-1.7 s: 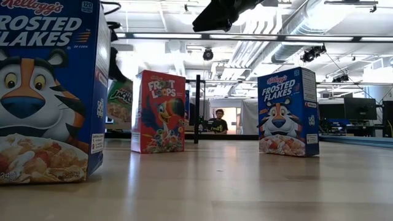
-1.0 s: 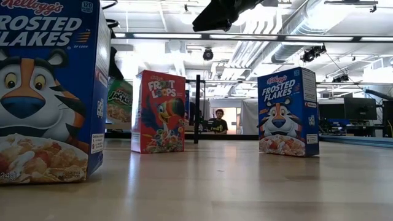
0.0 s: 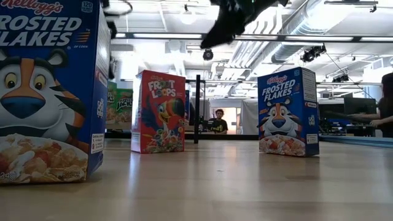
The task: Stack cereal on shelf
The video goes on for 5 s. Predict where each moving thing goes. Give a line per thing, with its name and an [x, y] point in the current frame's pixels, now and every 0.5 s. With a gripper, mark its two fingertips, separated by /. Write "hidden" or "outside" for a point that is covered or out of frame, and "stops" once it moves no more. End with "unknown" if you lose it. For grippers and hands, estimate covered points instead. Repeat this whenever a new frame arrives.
green Apple Jacks cereal box: [104, 103] [101, 103] [100, 103] [99, 102] [100, 101] [108, 102] [114, 103] [117, 103] stops
robot's left gripper: [113, 77]/[114, 77] [99, 94]/[99, 95] [96, 94]/[96, 94] [92, 96]/[93, 96] [84, 102]/[84, 103] [95, 103]/[96, 104] [108, 102]/[109, 102] [102, 104]/[103, 105] [105, 107]/[106, 108] [112, 107]/[113, 107] [117, 104]/[118, 104]
robot's right gripper: [201, 44]/[200, 47] [186, 59]/[185, 59] [178, 57]/[178, 57] [171, 47]/[171, 47] [156, 61]/[156, 61] [171, 52]/[171, 52] [184, 49]/[184, 49] [185, 51]/[185, 51] stops

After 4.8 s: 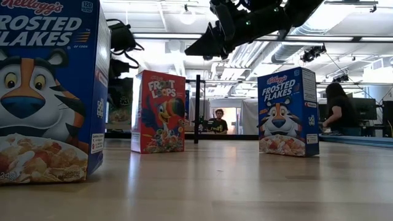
blue Frosted Flakes cereal box: [288, 112] [288, 112] [288, 112] [288, 112] [288, 112] [287, 112] [283, 111] [278, 111] [249, 96] [184, 58] [170, 95]
robot's left gripper: [117, 104]/[118, 104] [118, 102]/[119, 102] [133, 77]/[134, 77] [143, 68]/[143, 67] [142, 70]/[142, 69] [141, 73]/[141, 73] stops
robot's right gripper: [185, 52]/[185, 52] [185, 53]/[185, 53] [200, 51]/[201, 51] [269, 57]/[279, 74] [277, 79]/[289, 91] [266, 78]/[276, 87] [265, 76]/[274, 85] [270, 83]/[279, 91] [244, 63]/[250, 71] [184, 38]/[188, 45] [169, 75]/[171, 76]

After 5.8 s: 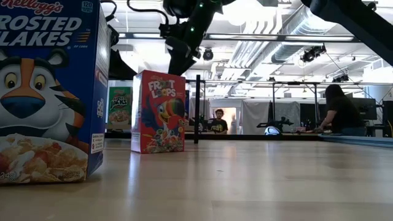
robot's left gripper: [140, 76]/[140, 75] [147, 82]/[147, 81] [155, 87]/[155, 87] [169, 102]/[169, 102] [165, 105]/[165, 105] [153, 109]/[153, 109] [160, 107]/[160, 107] [166, 107]/[166, 107] [167, 106]/[168, 106] [173, 102]/[173, 102] [177, 100]/[177, 100]
robot's right gripper: [170, 78]/[175, 77] [183, 53]/[184, 53] [165, 65]/[165, 65] [191, 60]/[191, 60] [194, 64]/[194, 64] stops

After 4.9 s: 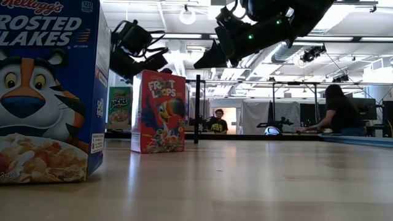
robot's left gripper: [178, 100]/[178, 100] [175, 99]/[175, 99] [177, 99]/[177, 99] [179, 110]/[179, 110] [175, 110]/[175, 110] [166, 107]/[166, 107] [166, 104]/[166, 104] [171, 102]/[171, 102] [177, 96]/[177, 96] [179, 93]/[179, 93] [178, 65]/[178, 65]
robot's right gripper: [194, 66]/[194, 66] [194, 66]/[194, 66] [194, 66]/[194, 66] [195, 68]/[195, 68] [195, 68]/[195, 68] [195, 68]/[195, 68] [195, 68]/[195, 68] [195, 68]/[195, 68] [195, 68]/[195, 68] [194, 67]/[194, 67] [204, 68]/[206, 71]

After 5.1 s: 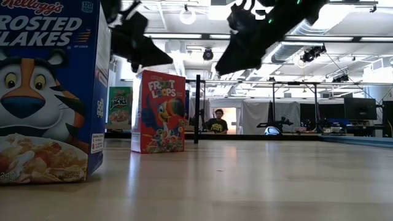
robot's left gripper: [174, 59]/[174, 59] [156, 59]/[156, 59] [156, 61]/[156, 61] [156, 63]/[156, 63] [156, 63]/[156, 63] [155, 65]/[155, 65] [155, 65]/[155, 65] [155, 66]/[155, 66] [152, 60]/[152, 60] [149, 62]/[149, 62] [148, 65]/[148, 65]
robot's right gripper: [214, 69]/[217, 74] [311, 36]/[327, 55] outside outside outside outside outside outside [263, 78]/[270, 84] [199, 89]/[200, 91] [178, 103]/[180, 104]

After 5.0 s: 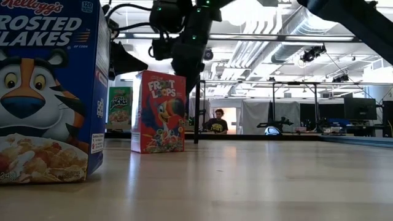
green Apple Jacks cereal box: hidden hidden hidden hidden hidden hidden hidden [128, 99] [119, 101] [113, 103] [113, 103]
robot's left gripper: [148, 65]/[148, 65] [148, 65]/[148, 65] [149, 66]/[149, 66] [144, 69]/[143, 67] [165, 85]/[160, 82] [165, 97]/[159, 95] [164, 99]/[159, 98] [130, 77]/[124, 76] [116, 80]/[112, 80] [113, 86]/[108, 87] [113, 83]/[107, 84]
robot's right gripper: [178, 103]/[180, 104] [179, 73]/[180, 76] [182, 83]/[182, 84] [200, 62]/[200, 62] [203, 67]/[203, 67] stops

